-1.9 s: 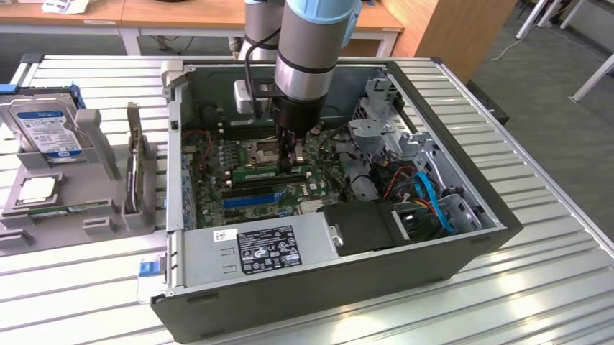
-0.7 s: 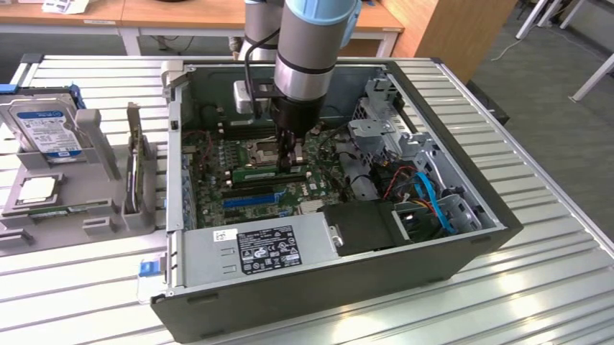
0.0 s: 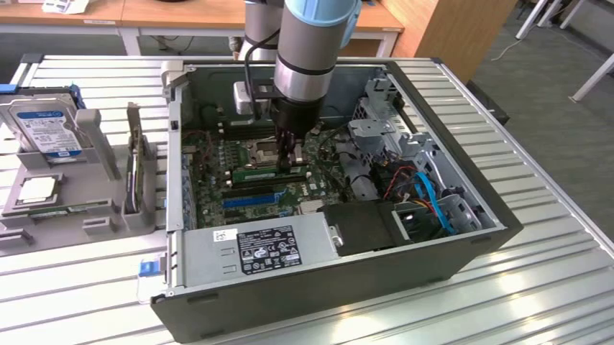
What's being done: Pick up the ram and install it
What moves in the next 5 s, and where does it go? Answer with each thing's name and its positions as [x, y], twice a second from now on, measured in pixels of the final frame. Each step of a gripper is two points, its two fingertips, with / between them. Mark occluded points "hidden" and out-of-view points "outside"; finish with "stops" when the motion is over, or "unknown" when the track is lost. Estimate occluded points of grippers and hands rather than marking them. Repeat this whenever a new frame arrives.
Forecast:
black robot gripper: [283, 174]/[283, 170] [283, 174]/[283, 170] [283, 175]/[283, 170] [283, 175]/[282, 170] [283, 175]/[282, 171] [283, 175]/[282, 171] [283, 176]/[282, 169] [284, 175]/[282, 165] [285, 171]/[283, 159] [286, 166]/[284, 154] [286, 161]/[284, 150]

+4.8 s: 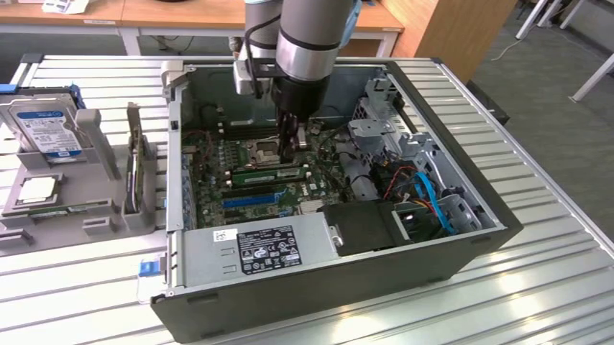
black robot gripper: [286, 163]/[284, 151] [287, 159]/[285, 147] [287, 156]/[285, 144] [288, 153]/[286, 141] [289, 151]/[287, 140] stops

